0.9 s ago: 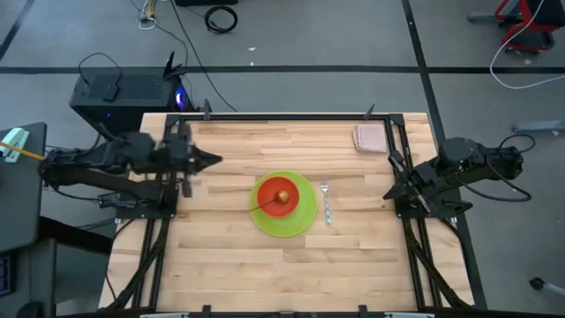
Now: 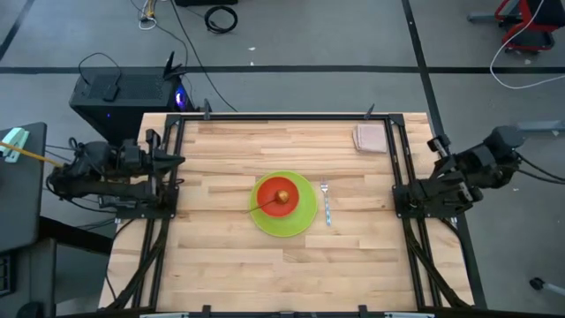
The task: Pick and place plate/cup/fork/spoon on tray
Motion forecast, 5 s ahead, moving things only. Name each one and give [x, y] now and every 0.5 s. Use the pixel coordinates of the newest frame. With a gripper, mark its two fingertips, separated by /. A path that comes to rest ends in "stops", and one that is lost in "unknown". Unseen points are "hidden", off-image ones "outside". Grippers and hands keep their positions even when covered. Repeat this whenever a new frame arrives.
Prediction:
robot's left gripper: [186, 159]/[186, 160] [184, 162]/[184, 162] [193, 169]/[193, 169] [212, 178]/[212, 178] [216, 181]/[216, 182] [219, 191]/[219, 191] stops
robot's right gripper: [427, 182]/[427, 182] [421, 180]/[421, 180] [407, 185]/[407, 185] [383, 192]/[383, 192] [366, 202]/[366, 202] [359, 207]/[359, 207] stops

